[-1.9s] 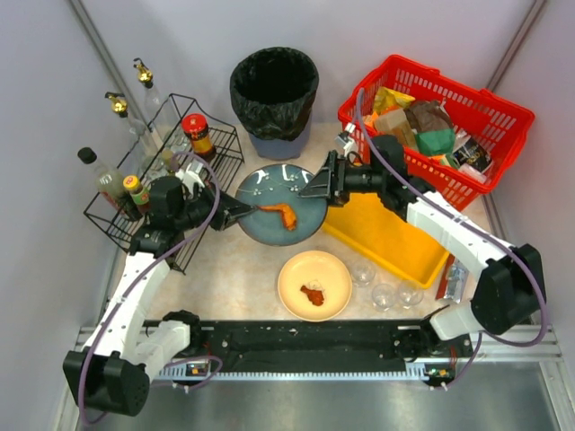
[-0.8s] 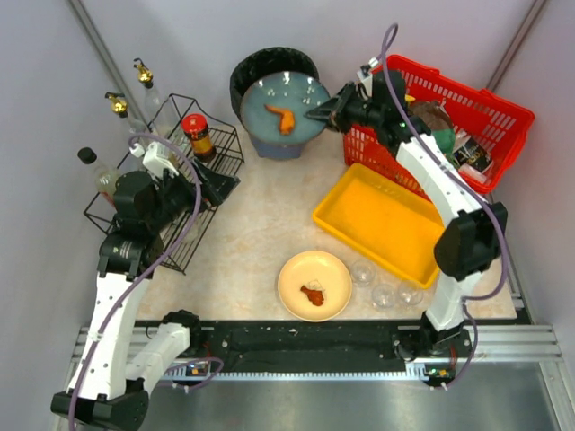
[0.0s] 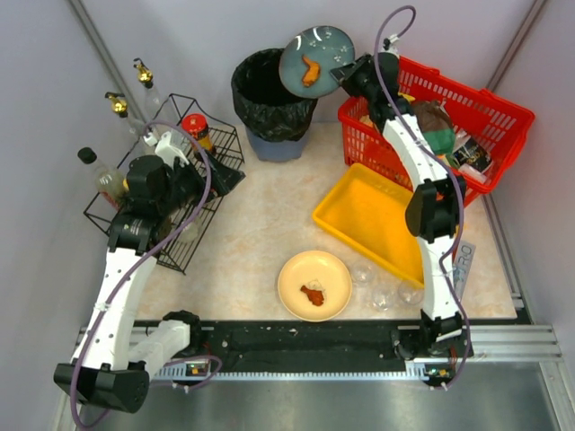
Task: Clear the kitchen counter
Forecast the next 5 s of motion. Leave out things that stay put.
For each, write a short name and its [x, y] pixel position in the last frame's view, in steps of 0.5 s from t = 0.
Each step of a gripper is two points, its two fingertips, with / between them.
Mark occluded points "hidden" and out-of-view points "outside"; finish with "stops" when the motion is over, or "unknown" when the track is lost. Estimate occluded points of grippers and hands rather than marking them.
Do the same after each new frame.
blue-grey plate: [316, 62] [305, 53] [297, 46] [349, 53] [355, 164] [367, 201] [373, 208] [365, 210] [345, 206] [333, 206] [334, 206]
yellow plastic tray: [389, 225] [389, 225] [389, 225] [389, 225] [389, 225] [389, 225] [389, 225] [388, 225] [369, 219] [355, 215] [355, 215]
robot's left gripper: [220, 182]/[242, 174] [221, 183]/[243, 173] [219, 186]/[241, 176] [221, 192]/[243, 183] [225, 201]/[247, 195] [229, 218]/[251, 211] [231, 225]/[253, 219] [231, 228]/[254, 223] [232, 231]/[255, 226] [233, 235]/[256, 230] [252, 257]/[276, 256]
robot's right gripper: [331, 73]/[331, 73] [310, 66]/[311, 66] [315, 52]/[316, 52] [366, 60]/[367, 60] [378, 167]/[379, 168] [384, 214]/[384, 215] [387, 219]/[388, 220] [380, 221]/[380, 222] [359, 213]/[360, 214] [337, 208]/[350, 223] [348, 208]/[369, 221]

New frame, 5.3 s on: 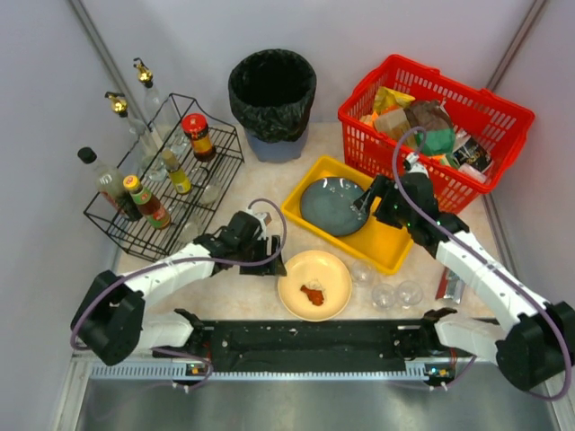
pale yellow plate: [314, 286] [310, 277] [306, 269] [307, 241] [304, 224] [303, 212] [300, 183] [288, 103] [302, 63] [307, 50] [296, 44]
red-brown chicken drumstick: [313, 295] [309, 287] [305, 279] [305, 251] [304, 236] [302, 224] [297, 197] [284, 123] [292, 83] [297, 74] hidden
robot's left gripper: [265, 273]/[285, 273] [283, 274]/[286, 274] [276, 264]/[276, 264] [271, 231]/[271, 231] [267, 218]/[267, 218] [267, 215]/[269, 215] [232, 195]/[263, 197] [184, 191]/[220, 192] [189, 190]/[225, 191] [196, 194]/[231, 193] [193, 197]/[229, 195]
robot's right gripper: [356, 203]/[378, 212] [356, 212]/[377, 220] [351, 218]/[371, 225] [335, 225]/[354, 228] [326, 218]/[334, 220] [324, 217]/[325, 217] [322, 188]/[324, 188] [310, 107]/[311, 108] [323, 74]/[324, 76] [333, 61]/[335, 62] [307, 54]/[310, 54]

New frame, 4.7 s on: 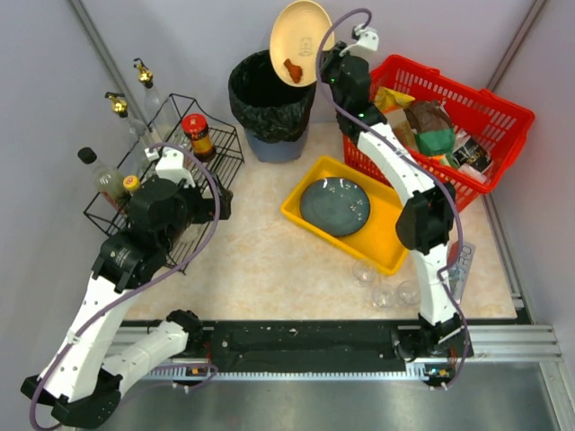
pale yellow plate: [302, 44] [290, 44] [313, 56] [352, 122] [342, 196] [342, 197] [336, 197] [335, 203] stops
robot's left gripper: [195, 195]/[230, 193] [191, 197]/[227, 195] [196, 198]/[231, 197] [209, 199]/[243, 202] [221, 207]/[252, 212] [225, 210]/[255, 216] [235, 215]/[263, 219] [246, 226]/[273, 229] [270, 242]/[293, 245] [319, 269]/[342, 271] [347, 266]/[365, 266]
robot's right gripper: [321, 54]/[323, 55] [309, 49]/[312, 49] [331, 51]/[334, 51] [378, 132]/[380, 132] [368, 198]/[370, 199] [365, 205]/[367, 206] [351, 205]/[359, 210] [345, 209]/[365, 218] [362, 204]/[387, 213] [376, 219]/[401, 227] [384, 235]/[409, 244]

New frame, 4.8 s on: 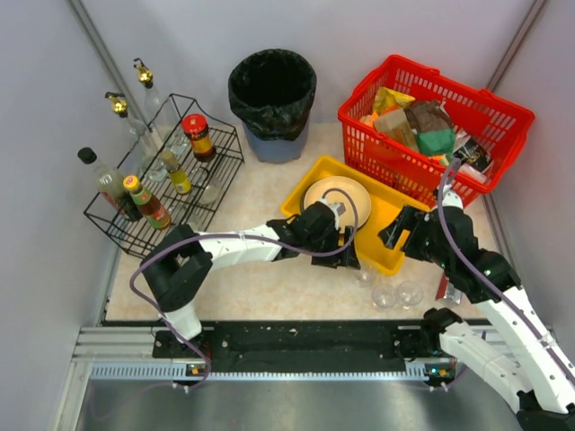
clear drinking glass: [362, 273] [356, 272] [348, 248] [347, 222] [349, 210] [346, 215] [346, 216] [347, 212] [341, 207] [360, 204] [384, 201]
robot's left gripper: [338, 266]/[360, 267] [351, 272]/[356, 272] [340, 249]/[340, 249] [341, 211]/[341, 211] [344, 208]/[345, 208] [338, 213]/[338, 213] [346, 218]/[347, 218] [343, 210]/[344, 210] [312, 200]/[328, 200] [240, 214]/[267, 209] [238, 219]/[267, 218]
robot's right gripper: [382, 232]/[407, 241] [387, 243]/[412, 251] [381, 247]/[409, 255] [365, 224]/[375, 226] [375, 221]/[374, 211] [362, 211]/[361, 202] [353, 209]/[350, 205] [349, 214]/[346, 211] [344, 207]/[345, 207] [359, 201]/[372, 203] [385, 201]/[400, 202]

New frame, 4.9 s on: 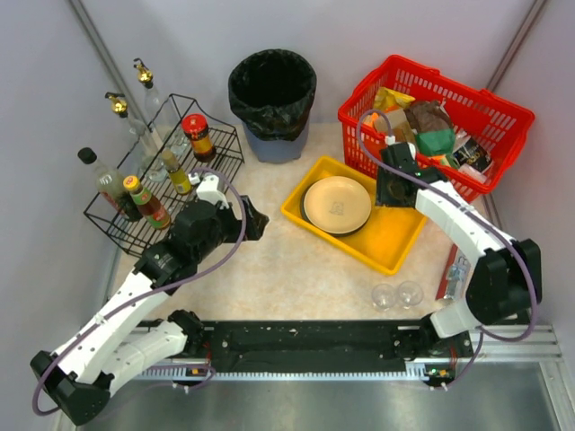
clear drinking glass: [384, 201] hidden hidden hidden hidden [385, 223] [385, 223] [385, 223] [385, 223] [385, 223] hidden
clear drinking glass: [384, 296] [384, 296] [384, 296] [384, 296] [384, 296] [384, 296] [384, 296] [384, 296] [377, 293] [359, 264] [353, 249]
robot's left gripper: [237, 219]/[266, 218] [244, 223]/[272, 222] [247, 226]/[274, 227] [248, 231]/[274, 232] [248, 234]/[274, 236] [258, 243]/[282, 245] [310, 270]/[332, 274] [362, 280]/[382, 284] [369, 289]/[369, 289] [350, 259]/[350, 259] [340, 237]/[340, 237]
robot's right gripper: [384, 202]/[399, 202] [384, 193]/[399, 194] [387, 204]/[402, 205] [378, 221]/[393, 220] [378, 222]/[393, 221] [374, 212]/[405, 208] [376, 226]/[404, 224] [386, 252]/[409, 253] [387, 256]/[410, 258] [377, 257]/[403, 257] [365, 238]/[368, 224]

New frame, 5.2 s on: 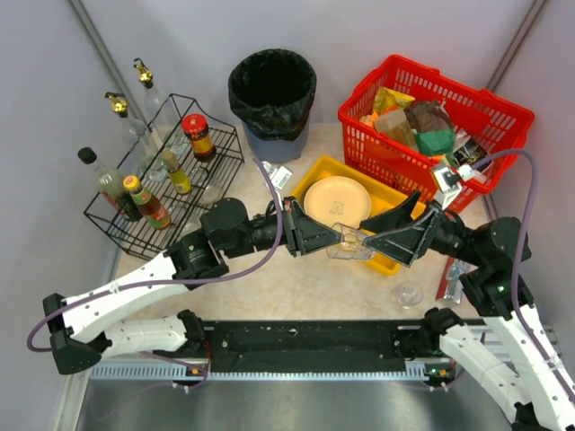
clear drinking glass: [350, 242] [350, 234] [350, 225] [355, 220] [383, 230] hidden hidden [389, 229] stops
robot's left gripper: [342, 236]/[342, 236] [347, 227]/[347, 227] [341, 221]/[348, 226] [258, 231]/[281, 230] [254, 237]/[278, 237] [253, 239]/[277, 239] [249, 239]/[272, 239] [249, 240]/[273, 240] [280, 251]/[302, 256] [367, 275]/[388, 278] [397, 291]/[418, 289]
robot's right gripper: [362, 236]/[360, 221] [362, 239]/[357, 231] [360, 235]/[357, 229] [357, 222]/[368, 222] [380, 232]/[395, 233] [385, 228]/[401, 229] [386, 225]/[402, 226] [382, 224]/[406, 226] [387, 218]/[412, 223] [396, 232]/[420, 237] [405, 251]/[428, 256]

